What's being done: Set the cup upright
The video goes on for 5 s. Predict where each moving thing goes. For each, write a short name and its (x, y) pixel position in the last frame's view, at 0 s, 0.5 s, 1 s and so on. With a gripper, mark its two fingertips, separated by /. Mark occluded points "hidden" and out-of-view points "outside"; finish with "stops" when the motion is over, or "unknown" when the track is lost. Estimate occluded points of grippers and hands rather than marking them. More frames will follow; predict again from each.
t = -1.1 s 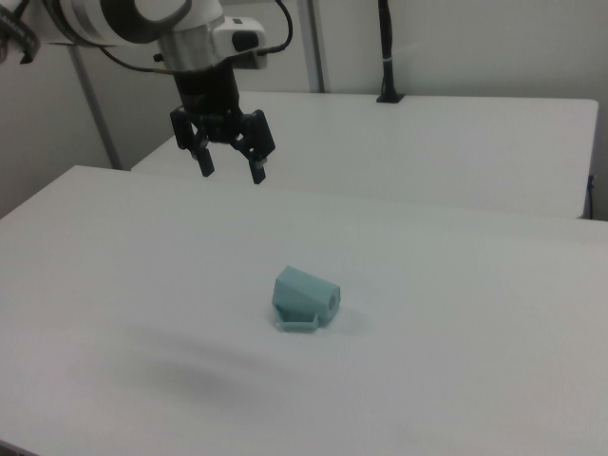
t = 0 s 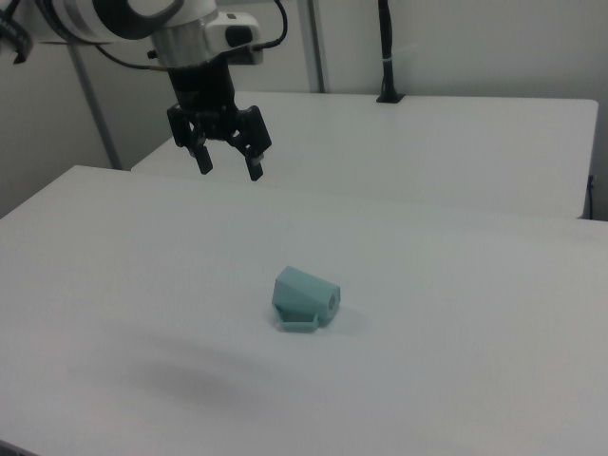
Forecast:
teal faceted mug: (305, 297) (305, 297) (305, 297) (305, 297) (305, 297) (305, 298) (306, 298) (306, 298) (308, 300) (304, 290) (280, 268)
gripper: (255, 175)/(210, 169) (240, 168)/(205, 168) (236, 197)/(211, 211) (239, 224)/(222, 246) (263, 247)/(248, 273) (287, 262)/(275, 290) (297, 267)/(286, 290) (305, 276)/(302, 283) (308, 277)/(307, 281) (307, 274)/(305, 277) (291, 234)/(290, 235)

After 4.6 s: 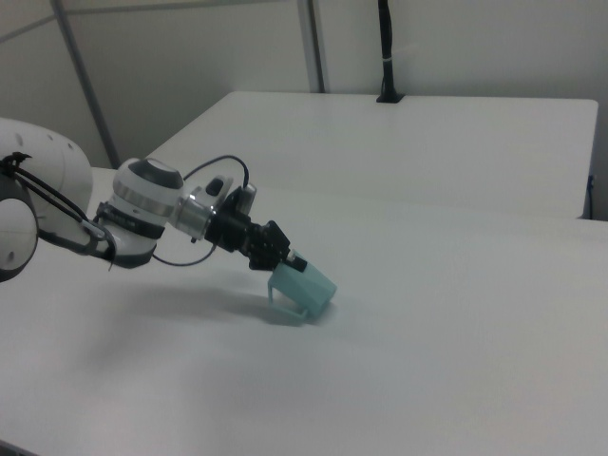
teal faceted mug: (302, 287) (272, 262) (249, 251) (237, 265) (236, 279) (239, 292) stops
gripper: (304, 267)/(302, 270) (287, 231)/(286, 232) (258, 230)/(256, 230) (250, 257)/(248, 256) (258, 276)/(257, 276) (256, 287)/(255, 286) (258, 292)/(256, 291) (261, 293)/(258, 292) (270, 278)/(244, 266) (264, 225)/(229, 210) (275, 188)/(230, 176)

